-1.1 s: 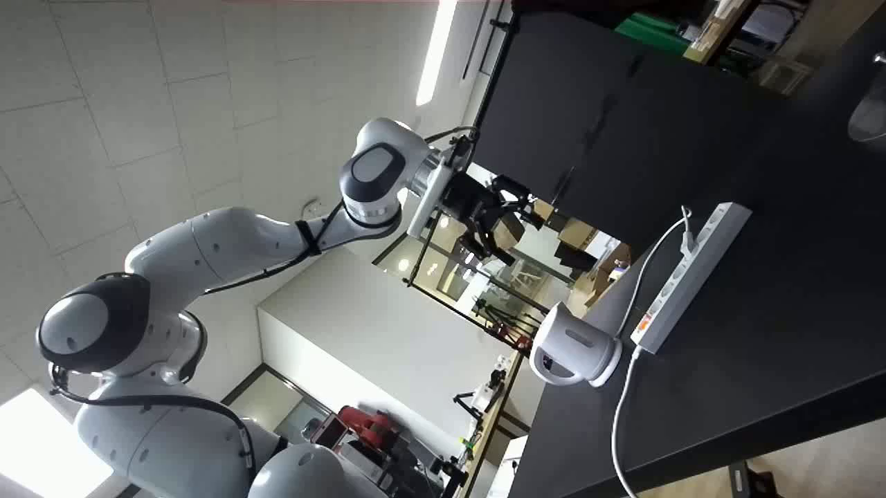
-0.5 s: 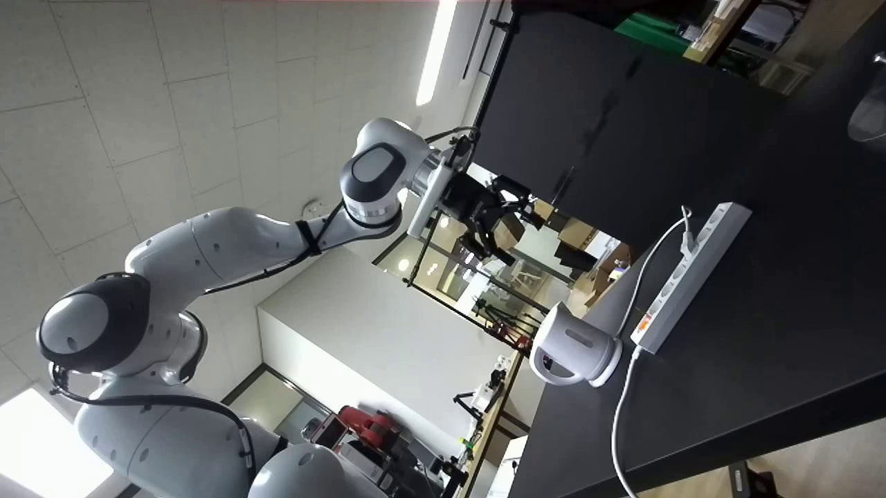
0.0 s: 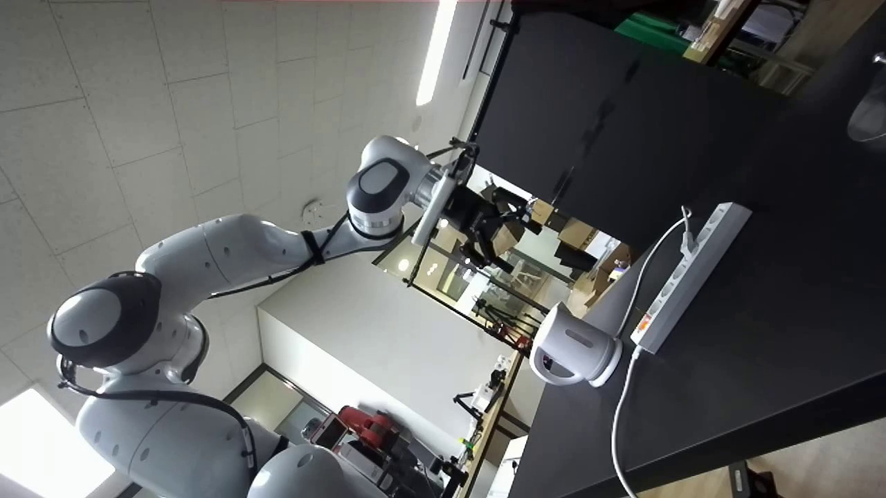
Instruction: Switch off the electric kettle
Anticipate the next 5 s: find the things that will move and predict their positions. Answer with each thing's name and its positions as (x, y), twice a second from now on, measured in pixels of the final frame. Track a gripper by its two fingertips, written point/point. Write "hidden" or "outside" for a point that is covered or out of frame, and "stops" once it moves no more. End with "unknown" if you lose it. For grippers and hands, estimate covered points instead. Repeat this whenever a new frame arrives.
black robot gripper: (539, 231)/(509, 270) (530, 266)/(505, 302) (522, 302)/(500, 335) (523, 304)/(502, 335) (523, 307)/(504, 336) (526, 321)/(511, 344) (530, 336)/(519, 353) (532, 349)/(526, 359) (534, 356)/(531, 362) stops

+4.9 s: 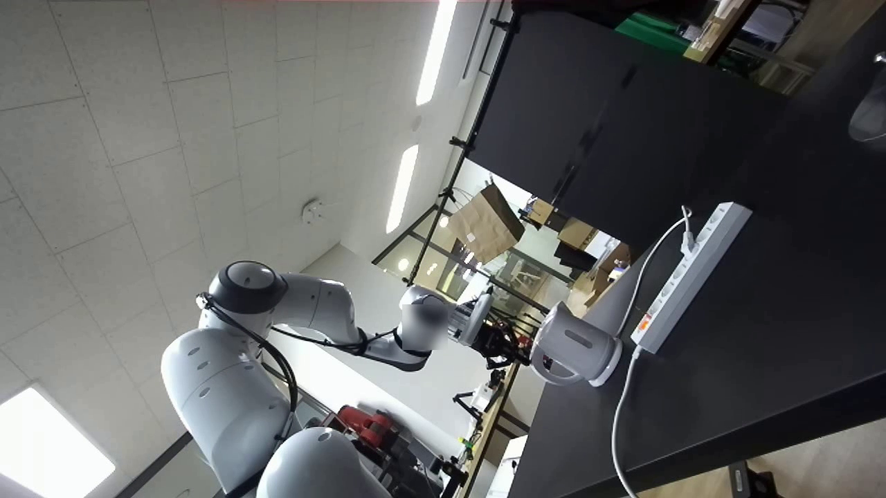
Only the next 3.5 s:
black robot gripper: (536, 360)/(533, 364) (538, 354)/(536, 359) (541, 354)/(539, 358) (544, 357)/(541, 361) (529, 347)/(526, 351) (515, 334)/(512, 338) (516, 322)/(511, 332) (520, 311)/(505, 338)

